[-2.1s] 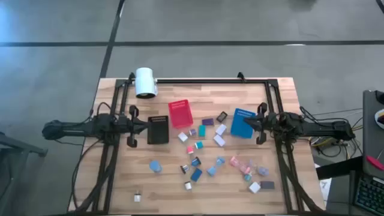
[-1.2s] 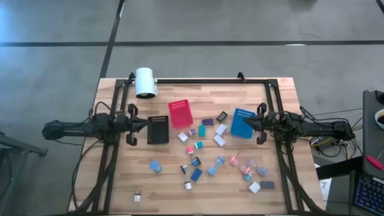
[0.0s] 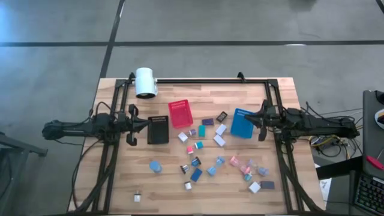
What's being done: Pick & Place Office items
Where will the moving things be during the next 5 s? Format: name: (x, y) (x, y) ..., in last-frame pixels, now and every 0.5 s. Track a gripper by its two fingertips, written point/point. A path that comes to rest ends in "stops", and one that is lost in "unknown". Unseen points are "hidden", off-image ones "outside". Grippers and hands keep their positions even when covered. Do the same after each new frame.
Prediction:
robot's left gripper: (151, 122)/(151, 122) (150, 122)/(150, 122) (145, 119)/(145, 119) (148, 122)/(148, 122) (150, 137)/(150, 138) (153, 159)/(150, 168) (157, 160)/(152, 173) (159, 159)/(153, 172) (157, 160)/(153, 173) (156, 161)/(152, 173) (156, 163)/(153, 172)

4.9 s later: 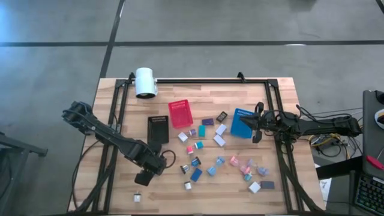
light blue hourglass timer: hidden hidden (161, 144) (165, 138) (171, 131) (180, 128) (199, 120) (217, 119) (220, 115) stops
robot's left gripper: (156, 162)/(152, 173) (157, 164)/(152, 172) (158, 141)/(155, 150) (160, 123)/(159, 132) (164, 119)/(163, 128) (174, 124)/(172, 132) (193, 115)/(192, 124) (211, 113)/(209, 122) (214, 109)/(213, 118) stops
robot's right gripper: (239, 118)/(239, 118) (239, 118)/(239, 118) (239, 119)/(239, 118) (239, 119)/(239, 118) (239, 115)/(240, 114) (238, 117)/(240, 110) (237, 120)/(240, 106) (229, 123)/(232, 106) (226, 124)/(229, 107) (224, 123)/(226, 107) (223, 121)/(225, 110)

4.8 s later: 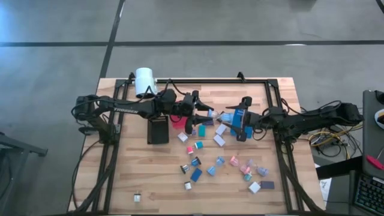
light blue hourglass timer: (220, 116) (220, 116) (220, 116) (220, 117) (220, 118) (225, 115) (237, 107) (241, 109) hidden hidden hidden
robot's left gripper: (214, 110)/(212, 119) (213, 111)/(212, 119) (203, 107)/(200, 123) (166, 113)/(164, 121) (155, 119)/(155, 119) stops
robot's right gripper: (223, 122)/(226, 108) (223, 120)/(224, 112) (223, 121)/(225, 112) (224, 122)/(224, 114) (224, 123)/(224, 114) (223, 123)/(224, 115) (236, 111)/(238, 104) (245, 114)/(248, 108) (240, 118)/(243, 111) (241, 120)/(243, 114) (239, 122)/(241, 116)

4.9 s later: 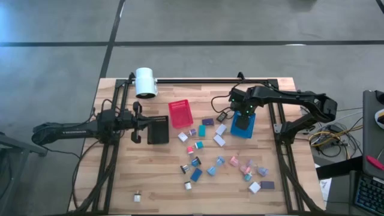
robot's left gripper: (155, 120)/(155, 121) (155, 120)/(155, 121) (156, 120)/(156, 121) (156, 120)/(156, 121) (156, 121)/(156, 121) (156, 121)/(156, 121) (155, 111)/(155, 111) (180, 98)/(180, 98) (207, 114)/(207, 117) (211, 115)/(211, 127) (209, 114)/(209, 127)
robot's right gripper: (239, 121)/(241, 116) (239, 122)/(241, 116) (238, 121)/(241, 113) (231, 103)/(234, 93) (239, 108)/(239, 107) (241, 113)/(241, 113) stops

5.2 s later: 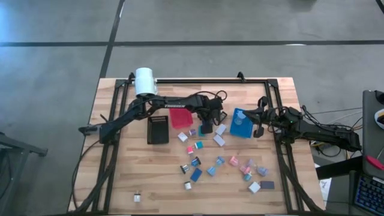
dark purple rectangular eraser: hidden hidden hidden hidden hidden (151, 118) (154, 111) (161, 100) hidden hidden hidden
robot's left gripper: (208, 115)/(208, 126) (208, 119)/(208, 124) (214, 108)/(214, 114) (181, 106)/(181, 112) (155, 114)/(155, 120) (154, 117)/(154, 123) (152, 105)/(154, 110) (166, 99)/(168, 105) (177, 108)/(178, 113) (180, 103)/(181, 108) (179, 107)/(180, 112)

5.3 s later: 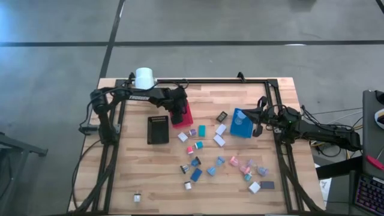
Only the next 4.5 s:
robot's left gripper: (179, 108)/(180, 113) (178, 105)/(180, 115) (171, 97)/(172, 107) (155, 107)/(155, 107) (157, 117)/(157, 117) (157, 121)/(157, 121) stops
robot's right gripper: (242, 111)/(242, 111) (242, 111)/(242, 111) (242, 111)/(242, 111) (242, 111)/(242, 111) (242, 111)/(242, 111) (241, 111)/(241, 111) (233, 109)/(233, 109) (212, 127)/(211, 122) (199, 147)/(197, 139) (200, 150)/(197, 143)

